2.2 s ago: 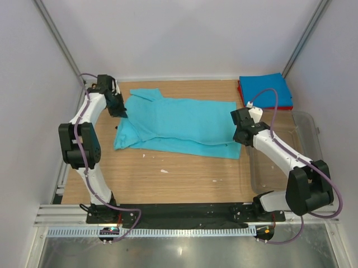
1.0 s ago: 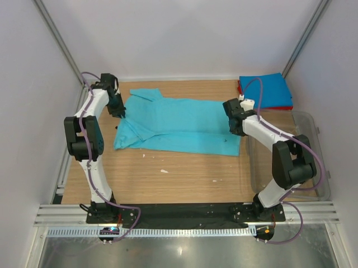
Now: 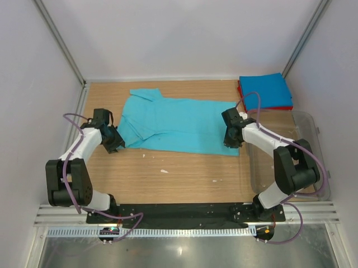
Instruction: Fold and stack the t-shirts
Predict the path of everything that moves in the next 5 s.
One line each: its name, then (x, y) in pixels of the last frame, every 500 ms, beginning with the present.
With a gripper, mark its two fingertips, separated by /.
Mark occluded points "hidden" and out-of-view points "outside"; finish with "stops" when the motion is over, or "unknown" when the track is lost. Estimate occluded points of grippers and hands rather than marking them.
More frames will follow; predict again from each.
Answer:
robot's left gripper: (118, 150)/(123, 147) (111, 141)/(115, 138) (107, 139)/(111, 136) (107, 155)/(109, 149) (114, 152)/(114, 144) (115, 153)/(114, 146) (111, 146)/(111, 146) (108, 148)/(109, 146) (101, 134)/(103, 130) (109, 130)/(111, 126) (113, 131)/(114, 130)
robot's right gripper: (229, 146)/(231, 147) (232, 151)/(234, 151) (234, 152)/(236, 153) (234, 153)/(235, 153) (233, 152)/(235, 152) (233, 152)/(235, 152) (234, 152)/(236, 152) (234, 150)/(236, 151) (168, 114)/(172, 112) (141, 126)/(147, 122) (130, 130)/(136, 125)

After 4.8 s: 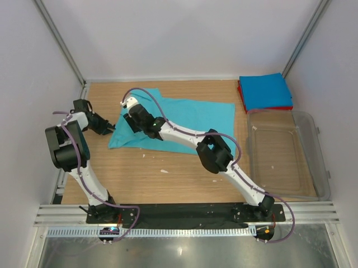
robot's left gripper: (113, 131)/(114, 129) (112, 133)/(112, 133) (113, 133)/(113, 133) (112, 133)/(112, 133) (111, 133)/(111, 133) (110, 134)/(110, 134) (109, 134)/(109, 134) (107, 136)/(108, 135) (111, 145)/(114, 143) (110, 139)/(110, 139) (107, 137)/(110, 135)
robot's right gripper: (132, 125)/(138, 121) (131, 133)/(136, 128) (136, 129)/(137, 129) (139, 124)/(139, 124) (144, 119)/(144, 119) (145, 118)/(145, 118) (148, 115)/(148, 115) (149, 116)/(149, 116) (148, 118)/(148, 118) (149, 116)/(149, 116) (149, 115)/(149, 115)

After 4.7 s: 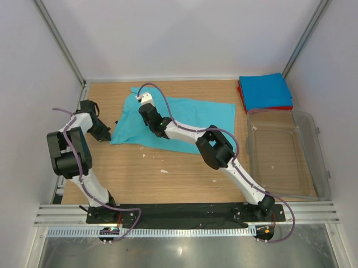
turquoise t-shirt: (175, 122) (175, 122) (175, 122) (174, 122) (174, 122) (174, 122) (174, 122) (173, 122) (170, 123) (167, 124) (165, 126)
robot's left gripper: (109, 140)/(109, 140) (111, 132)/(115, 130) (114, 138)/(118, 135) (114, 139)/(114, 139) (111, 131)/(111, 131) (110, 127)/(114, 126) (124, 126)/(127, 124) (122, 132)/(126, 130) (119, 133)/(123, 131) (117, 134)/(121, 132) (114, 140)/(119, 138)
robot's right gripper: (149, 114)/(149, 114) (149, 115)/(149, 115) (149, 116)/(149, 116) (149, 115)/(149, 115) (153, 118)/(153, 118) (154, 115)/(158, 114) (147, 118)/(154, 115) (148, 124)/(155, 121) (153, 121)/(153, 121) (155, 121)/(155, 121) (171, 131)/(172, 131)

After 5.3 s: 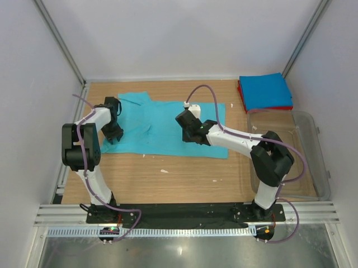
robot's left gripper: (113, 143)/(117, 140) (107, 144)/(112, 142) (102, 156)/(107, 154) (99, 140)/(106, 136) (103, 109)/(109, 106) (108, 102)/(112, 100) (111, 101)/(114, 100) (113, 101)/(113, 101) (115, 99)/(115, 99) (115, 96)/(115, 96) (109, 93)/(109, 93)
robot's right gripper: (187, 137)/(189, 137) (211, 152)/(212, 152) (218, 159)/(219, 159) (214, 152)/(218, 152) (212, 107)/(218, 108) (213, 111)/(221, 111) (223, 105)/(229, 106) (217, 104)/(224, 105) (216, 104)/(220, 105) (218, 105)/(218, 105) (222, 103)/(222, 103)

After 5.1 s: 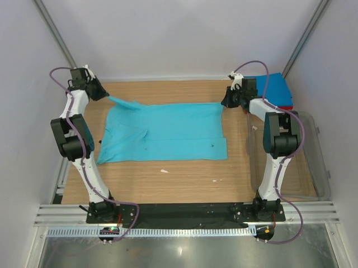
turquoise t-shirt: (162, 131) (162, 132) (162, 135) (162, 138) (161, 139) (161, 140) stops
robot's left gripper: (108, 94)/(108, 94) (99, 99)/(99, 99) (99, 115)/(99, 115) (93, 120)/(93, 120) (96, 126)/(96, 126) (99, 135)/(99, 135) (100, 135)/(100, 135) (98, 140)/(98, 140) (102, 152)/(102, 152) (95, 152)/(98, 147) (99, 132)/(102, 129)
robot's right gripper: (223, 103)/(223, 103) (224, 106)/(224, 106) (224, 111)/(224, 111) (225, 116)/(225, 116) (226, 120)/(226, 120) (226, 128)/(226, 128) (228, 127)/(231, 127) (211, 125)/(214, 125) (194, 118)/(196, 118) (177, 117)/(181, 117) (136, 128)/(140, 126)

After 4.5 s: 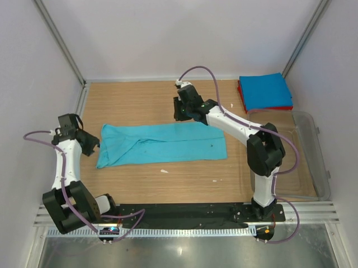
robot's left gripper: (95, 150)/(98, 145) (99, 131)/(102, 128) (101, 128)/(102, 128) (100, 126)/(101, 124) (98, 120)/(101, 118) (103, 125)/(105, 124) (102, 129)/(104, 128) (101, 130)/(103, 129) (99, 127)/(101, 126) (98, 126)/(100, 125) (103, 127)/(105, 125)
robot's right gripper: (174, 117)/(179, 116) (134, 129)/(139, 127) (128, 135)/(132, 133) (125, 139)/(129, 136) (127, 140)/(128, 139) (127, 140)/(129, 139) (133, 144)/(133, 144) (138, 152)/(139, 151) (136, 149)/(138, 146) (132, 147)/(134, 145) (142, 149)/(144, 147)

